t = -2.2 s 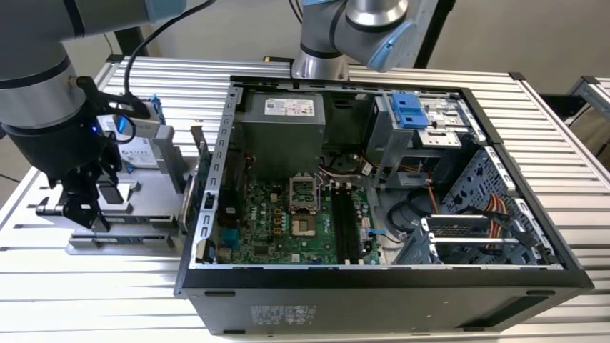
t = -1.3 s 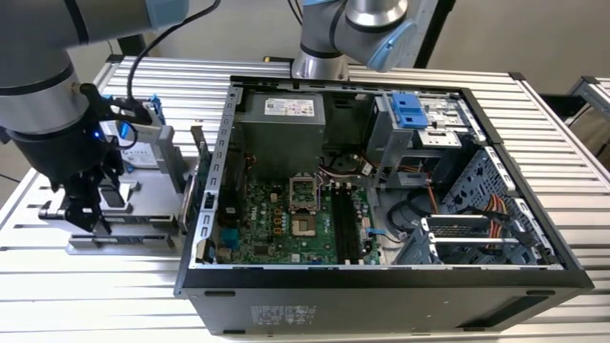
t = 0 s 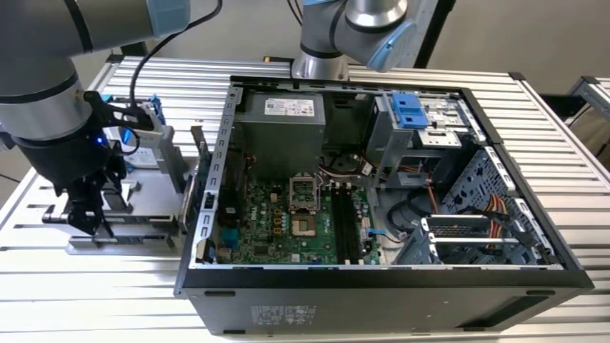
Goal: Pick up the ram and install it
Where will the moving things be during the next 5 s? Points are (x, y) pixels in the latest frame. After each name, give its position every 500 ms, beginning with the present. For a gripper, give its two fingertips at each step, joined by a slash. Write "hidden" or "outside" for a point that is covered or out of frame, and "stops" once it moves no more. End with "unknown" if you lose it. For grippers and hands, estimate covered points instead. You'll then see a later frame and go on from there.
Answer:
gripper: (120, 195)/(95, 245) (121, 196)/(96, 246) (122, 198)/(97, 248) (123, 199)/(99, 249) (125, 201)/(100, 250) (126, 202)/(102, 252) (127, 202)/(104, 252) (128, 199)/(106, 250) (127, 203)/(105, 255) stops

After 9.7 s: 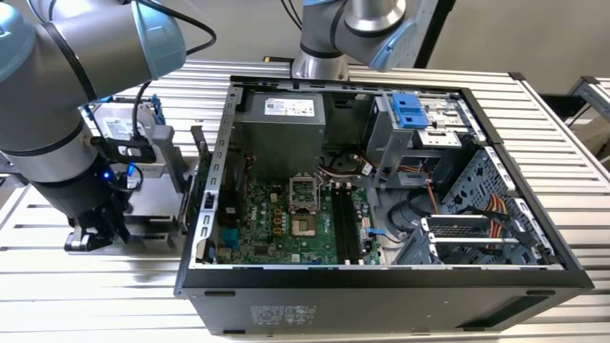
gripper: (127, 212)/(105, 263) (120, 240)/(120, 240) (120, 240)/(120, 240) (120, 240)/(120, 240) (119, 240)/(119, 240) (118, 239)/(118, 239) (117, 237)/(117, 237) (116, 235)/(116, 235) stops

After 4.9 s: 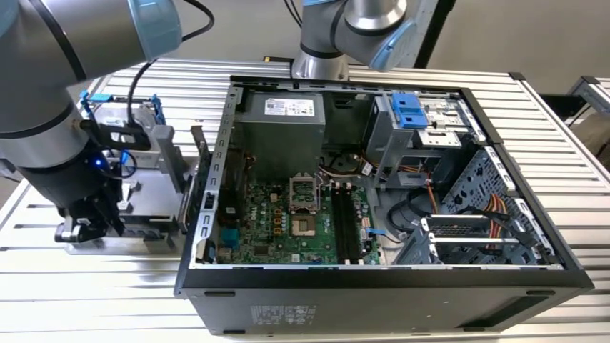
RAM stick: (114, 233) (114, 232) (113, 230) (112, 229) (111, 227) (110, 226) (109, 224) (108, 223) stops
gripper: (114, 233)/(114, 233) (113, 232)/(113, 232) (112, 230)/(112, 230) (111, 229)/(111, 229) (110, 227)/(110, 227) (109, 226)/(109, 226) (108, 225)/(108, 225) (107, 224)/(107, 224) stops

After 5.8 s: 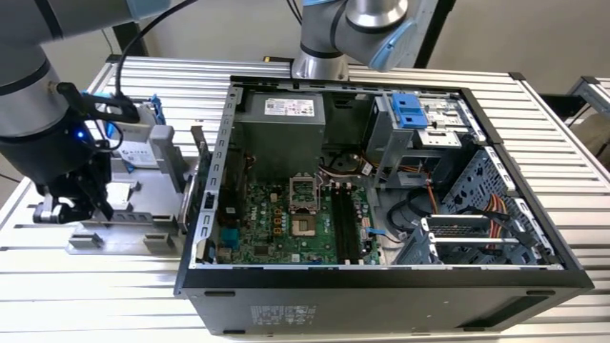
RAM stick: (104, 217) (103, 216) (102, 215) (101, 213) (100, 212) (99, 210) (98, 208) (97, 207) (96, 205) stops
gripper: (103, 217)/(103, 217) (102, 215)/(102, 215) (100, 214)/(100, 214) (99, 212)/(99, 212) (98, 211)/(98, 211) (97, 209)/(97, 209) (96, 208)/(96, 208) (95, 206)/(95, 206) (94, 205)/(94, 205) stops

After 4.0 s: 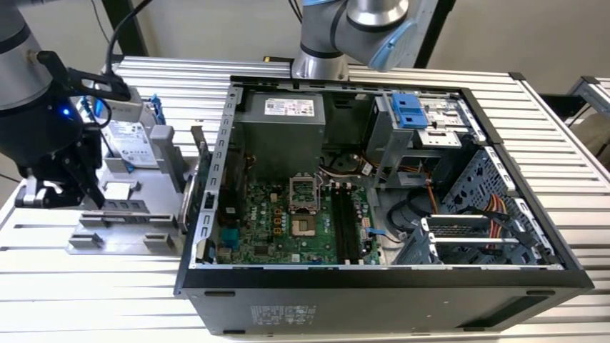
RAM stick: (96, 205) (95, 203) (94, 202) (93, 200) (92, 198) (90, 196) (89, 194) (88, 192) (86, 190) (85, 186) (83, 183)
gripper: (94, 205)/(94, 205) (93, 203)/(93, 203) (92, 202)/(92, 202) (90, 200)/(90, 200) (89, 198)/(89, 198) (88, 196)/(88, 196) (86, 194)/(86, 194) (85, 193)/(85, 193) (83, 190)/(83, 190) (81, 187)/(81, 187) (81, 183)/(81, 183)

